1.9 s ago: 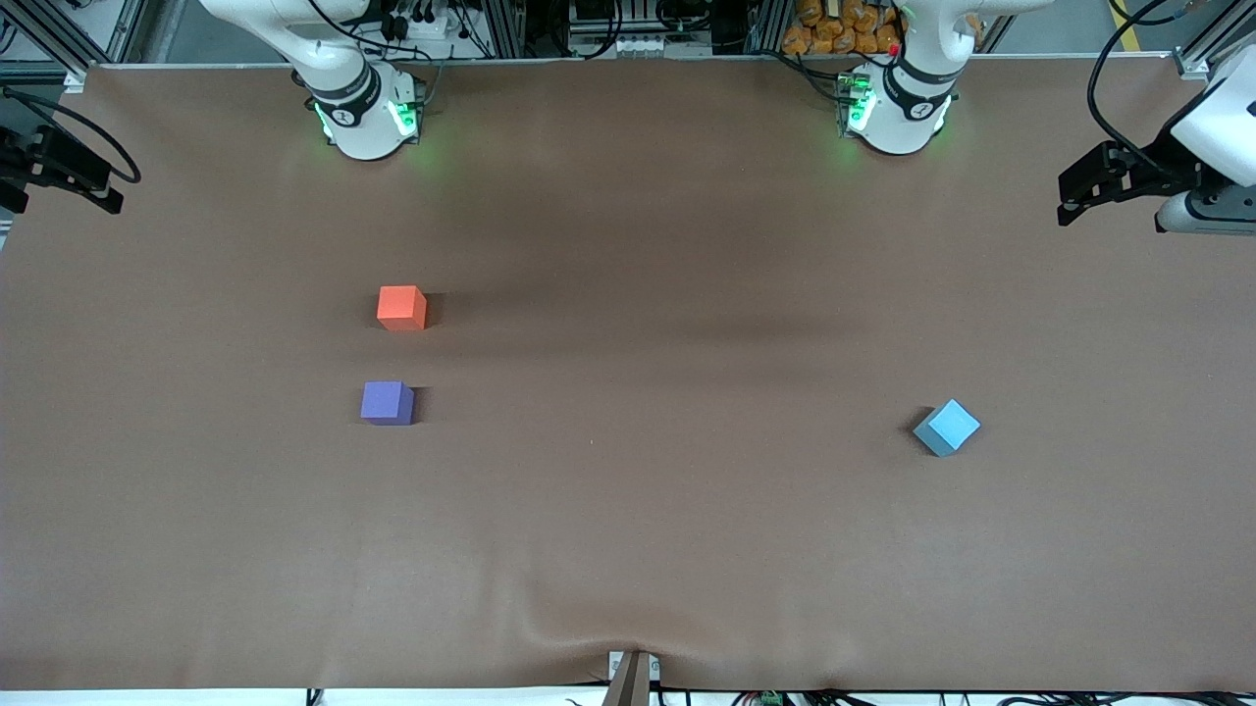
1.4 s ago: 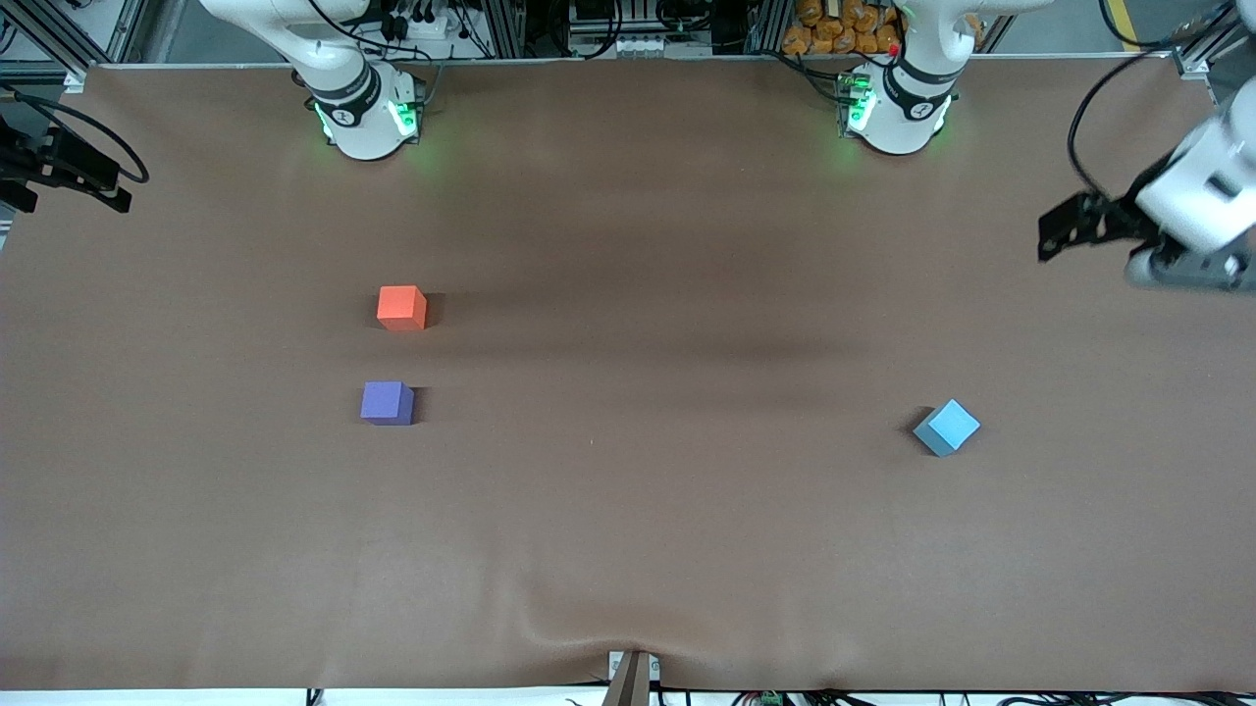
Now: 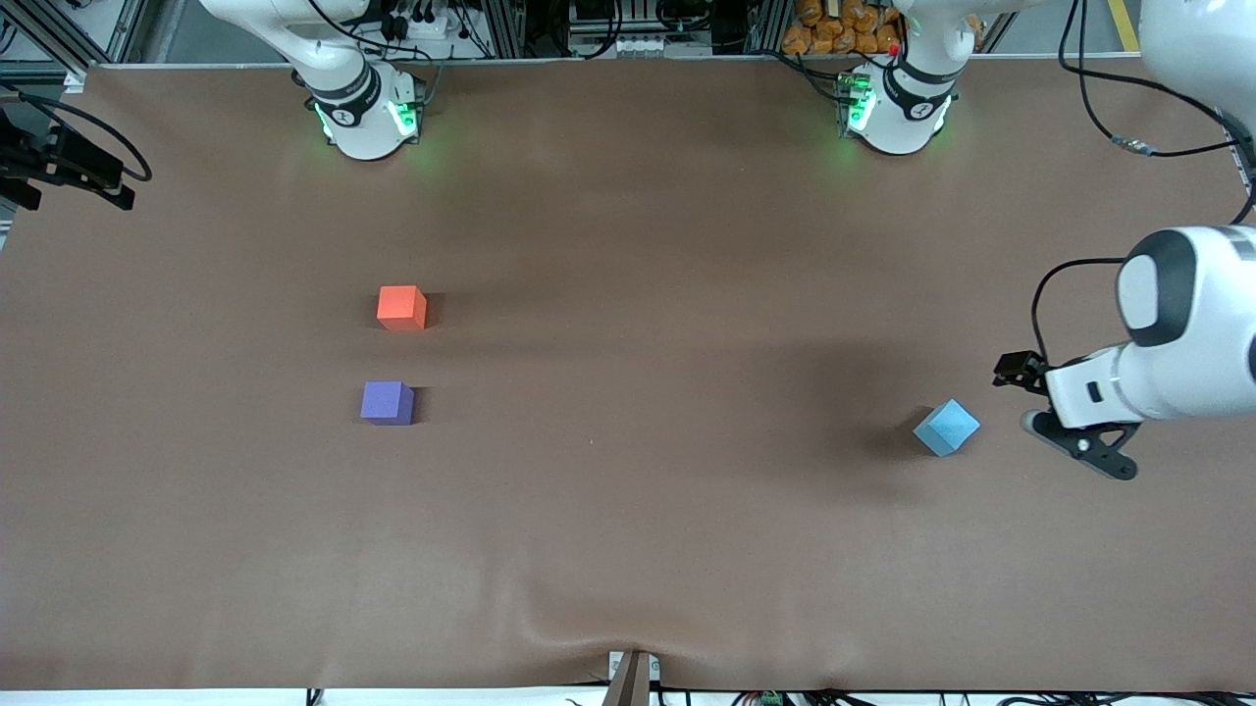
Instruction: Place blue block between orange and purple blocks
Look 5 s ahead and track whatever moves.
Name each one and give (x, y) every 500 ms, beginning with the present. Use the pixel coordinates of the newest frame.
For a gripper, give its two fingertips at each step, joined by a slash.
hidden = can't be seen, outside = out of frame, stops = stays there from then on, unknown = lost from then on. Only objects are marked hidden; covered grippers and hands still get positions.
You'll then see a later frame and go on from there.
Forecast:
blue block: (946, 428) (946, 428) hidden hidden hidden hidden hidden hidden (622, 318) stops
robot's left gripper: (999, 381)/(1055, 413) (951, 383)/(999, 413) (951, 381)/(1000, 409) (940, 393)/(988, 423) (915, 410)/(960, 442) (925, 422)/(953, 440) (863, 413)/(896, 426) (711, 360)/(745, 366) (622, 320)/(653, 323) (592, 317)/(639, 322) (664, 361)/(724, 360)
robot's right gripper: (42, 202)/(129, 202) (40, 202)/(127, 202) (41, 203)/(128, 203) (44, 206)/(130, 207) (45, 208)/(131, 208) (46, 208)/(131, 209) (48, 210)/(133, 210) (55, 216)/(139, 216) (63, 224)/(147, 224) (89, 239)/(170, 237) (204, 278)/(279, 267)

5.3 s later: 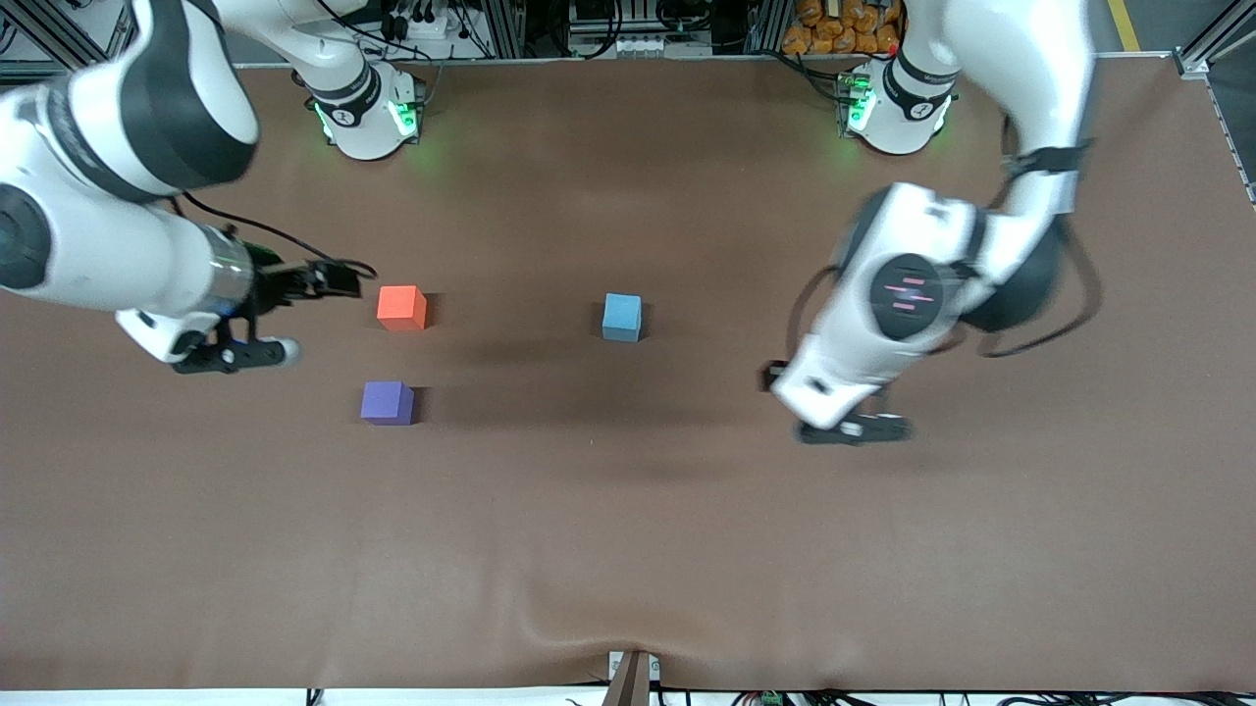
blue block: (622, 318) (622, 318) (622, 318) (622, 318) hidden (448, 296) (400, 304) (392, 328) (393, 341) stops
robot's left gripper: (780, 388)/(845, 385) (953, 364)/(1023, 360) (985, 290)/(1057, 291) (1035, 254)/(1114, 263) (1067, 215)/(1156, 226) (1074, 212)/(1162, 218) (1051, 210)/(1139, 218) (1059, 208)/(1147, 220) (1060, 208)/(1147, 220) (1055, 209)/(1143, 222) (1051, 213)/(1137, 225)
robot's right gripper: (293, 297)/(358, 290) (468, 297)/(528, 307) (558, 316)/(610, 329) (592, 319)/(641, 330) (589, 321)/(634, 329) (504, 319)/(537, 322) (370, 319)/(401, 317) (365, 340)/(394, 335) (369, 356)/(396, 351) (376, 365)/(403, 359) (371, 371)/(397, 366)

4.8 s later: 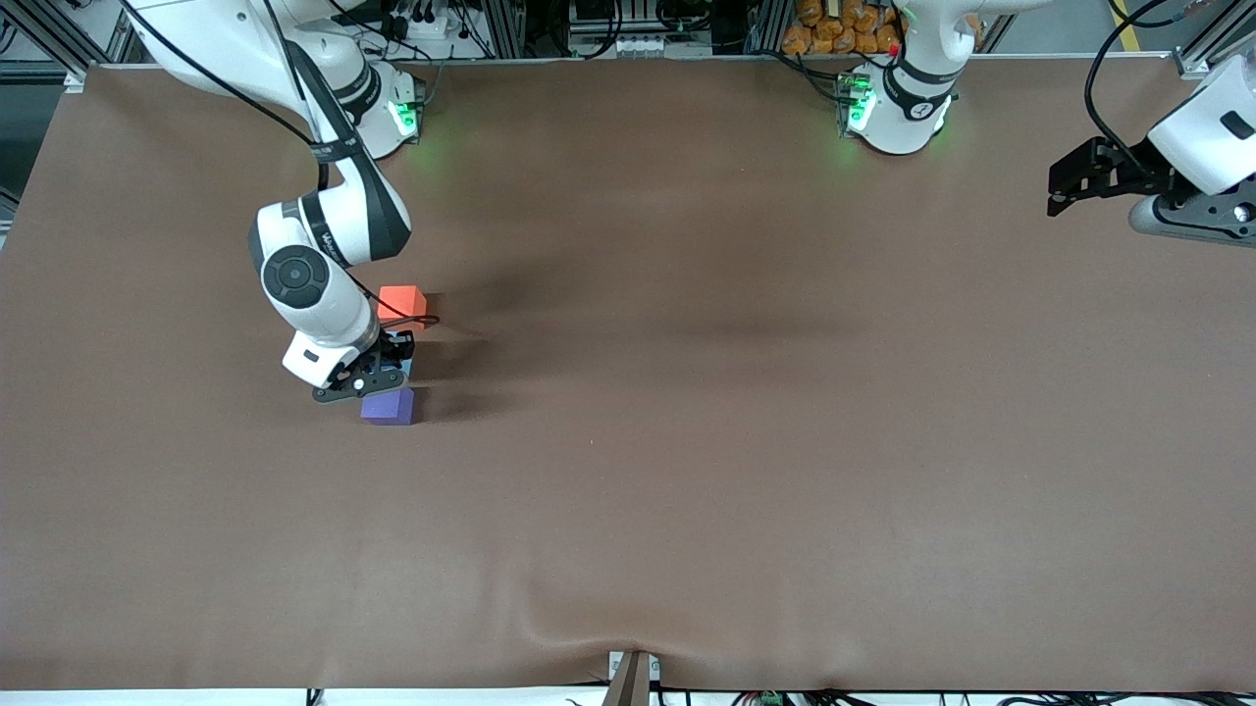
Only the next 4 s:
robot's right gripper: (368, 370)/(394, 364) (373, 371)/(398, 365) (376, 368)/(402, 362) (348, 372)/(402, 361) (253, 351)/(324, 347) (84, 290)/(164, 296) outside/(78, 210) (19, 206)/(100, 211) (33, 209)/(114, 213)

